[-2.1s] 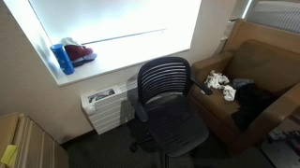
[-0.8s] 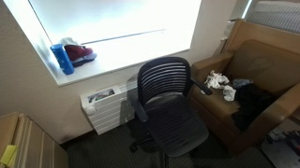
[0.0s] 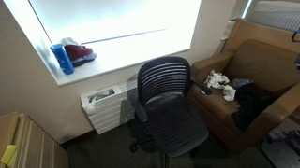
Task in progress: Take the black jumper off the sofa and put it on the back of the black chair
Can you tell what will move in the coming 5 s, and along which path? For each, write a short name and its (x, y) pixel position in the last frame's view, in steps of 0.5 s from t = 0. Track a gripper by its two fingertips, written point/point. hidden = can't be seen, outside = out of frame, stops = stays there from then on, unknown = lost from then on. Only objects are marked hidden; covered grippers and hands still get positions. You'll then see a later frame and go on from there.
black jumper: (252, 105) (252, 105) (252, 105) (252, 105) (252, 105) (252, 105) (252, 105) (252, 105) (252, 105) (251, 103) (247, 96)
small white cloth: (229, 93) (229, 93) (229, 93) (229, 93) (229, 93) (229, 93) (229, 93) (229, 93) (229, 93) (227, 94) (220, 96)
gripper: outside/(298, 70) (287, 77)/(273, 79) (285, 78)/(271, 79) (272, 88)/(259, 89) (270, 89)/(257, 91) (259, 91)/(247, 89) (253, 91)/(242, 89) (256, 93)/(247, 92) (257, 94)/(255, 94) (251, 84)/(250, 84) (247, 63)/(246, 63)

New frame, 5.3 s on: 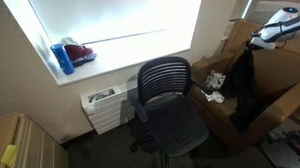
black jumper: (244, 91) (239, 75) (241, 68) (255, 77) (251, 74) (237, 63) (232, 55) (228, 48) (227, 42) (227, 38) (225, 39)
small white cloth: (215, 97) (198, 114) (188, 124) stops
gripper: (248, 52)/(247, 51) (255, 31)/(254, 30) (272, 17)/(272, 16) outside (283, 19)/(282, 18) (259, 18)/(257, 17) (258, 18)/(256, 18) outside outside outside outside

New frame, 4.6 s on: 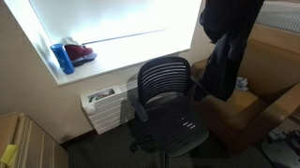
black jumper: (227, 37) (224, 38) (219, 30) (214, 30) (206, 38) (198, 47) (192, 53) (188, 55) (189, 55) (186, 56) (184, 63)
gripper: outside outside outside outside outside outside outside outside outside (195, 3)/(194, 2) (181, 21)/(180, 20)

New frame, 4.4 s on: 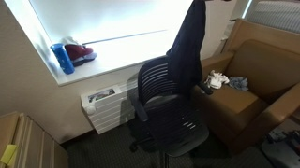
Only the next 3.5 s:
black jumper: (187, 55) (184, 61) (181, 68) (179, 74) (179, 79) (179, 82) (180, 84) (180, 84)
gripper: (198, 1)/outside (184, 15)/(183, 14) (181, 36)/(179, 35) (181, 38)/(180, 37) (185, 48)/(184, 48) (188, 53)/(187, 52) (191, 60)/(190, 59) (197, 67)/(195, 67)

